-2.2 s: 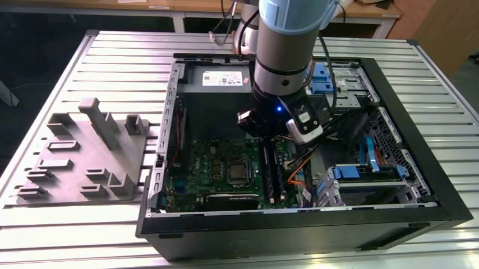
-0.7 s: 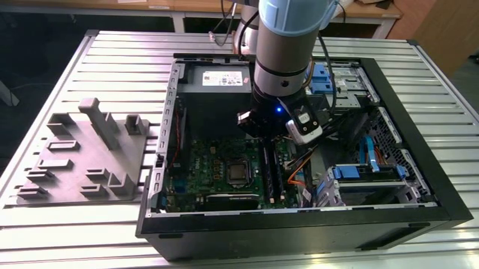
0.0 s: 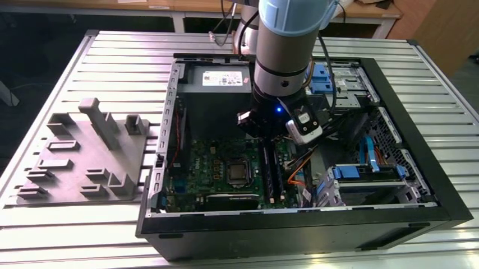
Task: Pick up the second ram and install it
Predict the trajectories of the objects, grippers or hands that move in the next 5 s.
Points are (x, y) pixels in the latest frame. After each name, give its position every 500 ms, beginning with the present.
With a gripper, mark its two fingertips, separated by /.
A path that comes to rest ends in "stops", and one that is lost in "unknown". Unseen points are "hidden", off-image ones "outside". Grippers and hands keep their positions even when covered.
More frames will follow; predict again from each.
gripper: (266, 144)/(265, 144) (266, 144)/(265, 144) (266, 144)/(265, 144) (266, 143)/(266, 143) (266, 141)/(266, 141) (267, 140)/(267, 140) (267, 140)/(267, 140) (267, 143)/(267, 143) (268, 148)/(268, 148) (269, 153)/(269, 153) (269, 158)/(269, 158)

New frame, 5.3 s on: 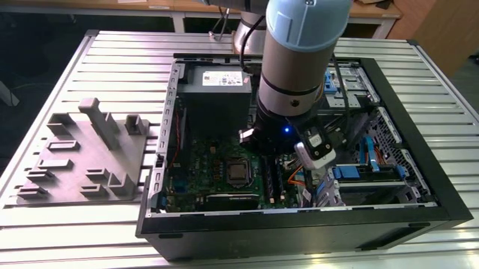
gripper: (270, 161)/(270, 161) (270, 165)/(270, 165) (271, 169)/(271, 169) (272, 172)/(271, 172) (272, 172)/(272, 172) (272, 173)/(272, 173) (272, 175)/(272, 175) stops

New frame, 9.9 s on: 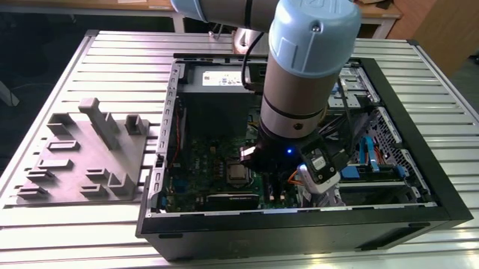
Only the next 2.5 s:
gripper: (272, 177)/(271, 177) (272, 175)/(272, 175) (272, 175)/(272, 175) (272, 171)/(271, 171) (271, 167)/(271, 167) (271, 164)/(270, 164)

